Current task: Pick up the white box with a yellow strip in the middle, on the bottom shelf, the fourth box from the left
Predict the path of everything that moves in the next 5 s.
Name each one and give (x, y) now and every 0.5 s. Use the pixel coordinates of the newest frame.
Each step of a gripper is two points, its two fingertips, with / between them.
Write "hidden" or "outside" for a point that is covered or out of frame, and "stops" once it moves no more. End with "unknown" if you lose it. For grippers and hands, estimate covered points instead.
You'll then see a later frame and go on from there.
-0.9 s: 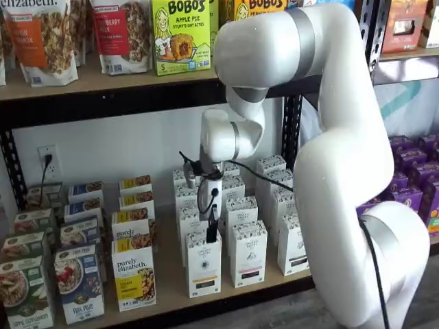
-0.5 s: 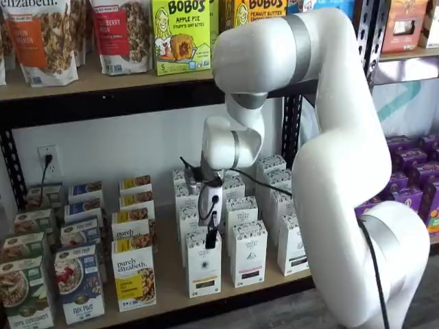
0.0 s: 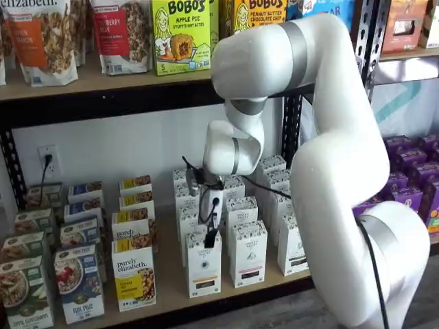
gripper: (209, 244)/(203, 223) (212, 243)/(206, 223) (213, 243)/(207, 224) (212, 247)/(206, 227) (212, 251)/(206, 231) (210, 253)/(204, 233) (210, 254)/(205, 236) (210, 254)/(205, 238) (210, 254)/(205, 238) (208, 255)/(204, 241) (208, 255)/(204, 242)

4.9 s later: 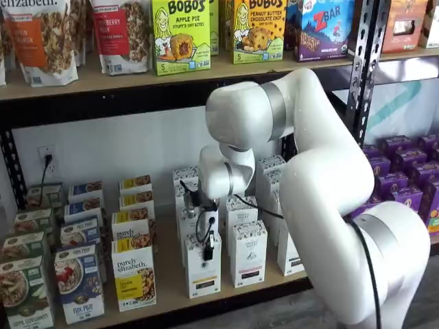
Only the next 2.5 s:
white box with yellow strip: (204, 265) (205, 266) (207, 268) (210, 271) (216, 275) (221, 279)
gripper: (208, 255)/(204, 242) (209, 255)/(205, 242) (211, 257)/(207, 244) (216, 261)/(211, 247) (221, 266)/(216, 251) (229, 271)/(224, 255)

